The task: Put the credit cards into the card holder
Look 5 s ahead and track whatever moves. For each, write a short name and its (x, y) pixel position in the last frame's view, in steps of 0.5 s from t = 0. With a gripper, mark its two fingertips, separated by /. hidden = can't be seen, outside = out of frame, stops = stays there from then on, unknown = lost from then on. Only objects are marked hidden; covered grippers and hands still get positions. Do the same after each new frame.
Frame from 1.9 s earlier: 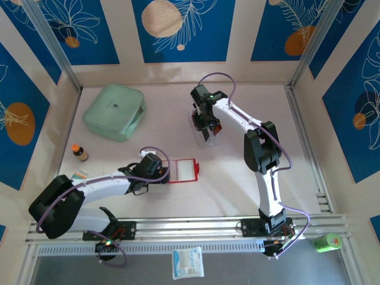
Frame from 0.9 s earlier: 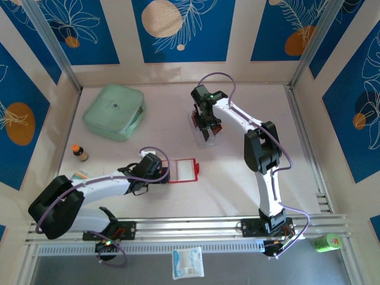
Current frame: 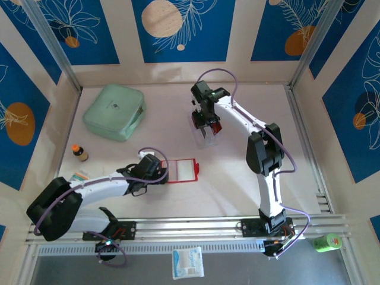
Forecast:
black credit card: (202, 129) (184, 141) (180, 167) (177, 167) (177, 168) (177, 168) (180, 166) stops
robot's right gripper: (203, 125)/(203, 125) (187, 137)/(188, 137) (184, 162)/(184, 162) (181, 162)/(181, 162) (180, 164)/(180, 164) (180, 164)/(180, 164) (185, 159)/(185, 159) (188, 163)/(189, 163) stops

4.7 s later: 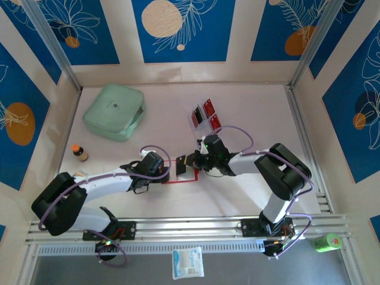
black credit card: (181, 165) (181, 166) (180, 168) (180, 170) (180, 171) (180, 172) (176, 173) (176, 174) (176, 174) (172, 174) (171, 175)
robot's right gripper: (186, 162)/(186, 162) (185, 163)/(185, 163) (185, 164)/(185, 164) (186, 167)/(186, 167) (186, 169)/(186, 169) (185, 169)/(185, 169) (180, 170)/(180, 171) (181, 170)/(182, 170) (179, 171)/(179, 171) (172, 174)/(172, 174) (175, 165)/(175, 165)

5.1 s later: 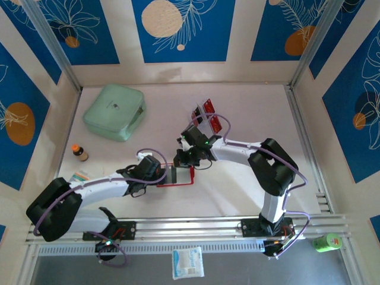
robot's left gripper: (140, 175)/(161, 174) (140, 175)/(161, 174) (140, 175)/(161, 174) (140, 175)/(160, 174) (139, 175)/(160, 173) (139, 175)/(160, 173) (139, 175)/(159, 174) (139, 174)/(159, 173) (140, 171)/(161, 170) (150, 167)/(170, 167) (156, 165)/(175, 165)
robot's right gripper: (176, 166)/(176, 166) (176, 173)/(177, 173) (173, 173)/(173, 173) (174, 171)/(175, 171) (174, 173)/(175, 173) (172, 172)/(173, 172) (173, 170)/(173, 170) (183, 159)/(187, 159) (189, 165)/(198, 164) (198, 170)/(199, 170) (201, 170)/(201, 170)

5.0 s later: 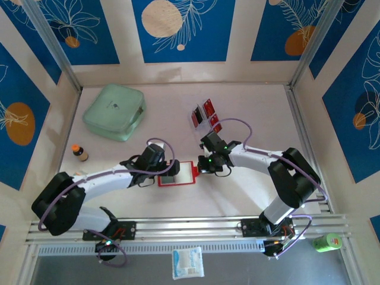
black credit card: (167, 174) (167, 174) (167, 174) (169, 173) (173, 171) (180, 171) stops
red card holder: (177, 173) (177, 173) (177, 173) (178, 173) (182, 172) stops
robot's left gripper: (156, 165)/(175, 165) (156, 166)/(175, 166) (156, 167)/(175, 167) (160, 164)/(178, 165) (170, 160)/(186, 159) (176, 160)/(192, 158) (179, 162)/(194, 161) (183, 167)/(199, 166) (182, 165)/(198, 164) (163, 154)/(180, 150) (143, 156)/(161, 149)
robot's right gripper: (201, 170)/(201, 170) (201, 170)/(201, 170) (201, 170)/(201, 170) (200, 170)/(200, 170) (199, 169)/(200, 169) (198, 168)/(198, 168) (204, 155)/(207, 156) (211, 161)/(214, 162) (207, 165)/(210, 166) (185, 162)/(187, 162) (172, 171)/(173, 171)

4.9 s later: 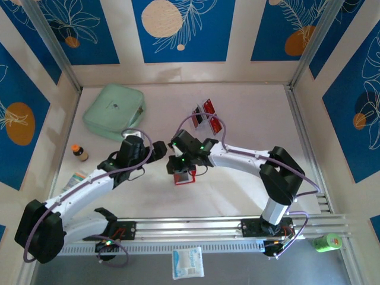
robot's left gripper: (145, 153)/(162, 146) (145, 163)/(164, 158) (155, 166)/(175, 166) (157, 167)/(176, 169) stops
robot's right gripper: (170, 171)/(172, 170) (184, 174)/(185, 174) (187, 177)/(188, 177) (187, 176)/(187, 176) (187, 175)/(187, 175) (196, 163)/(197, 164) (194, 167)/(197, 167) stops

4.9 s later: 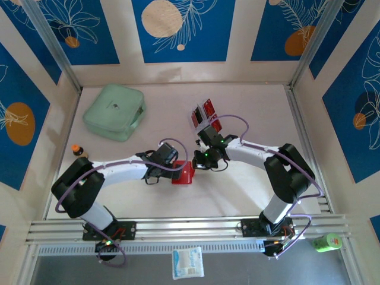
robot's right gripper: (195, 167)/(196, 167) (195, 167)/(196, 167) (195, 167)/(196, 167) (194, 167)/(194, 167) (188, 170)/(188, 170) stops

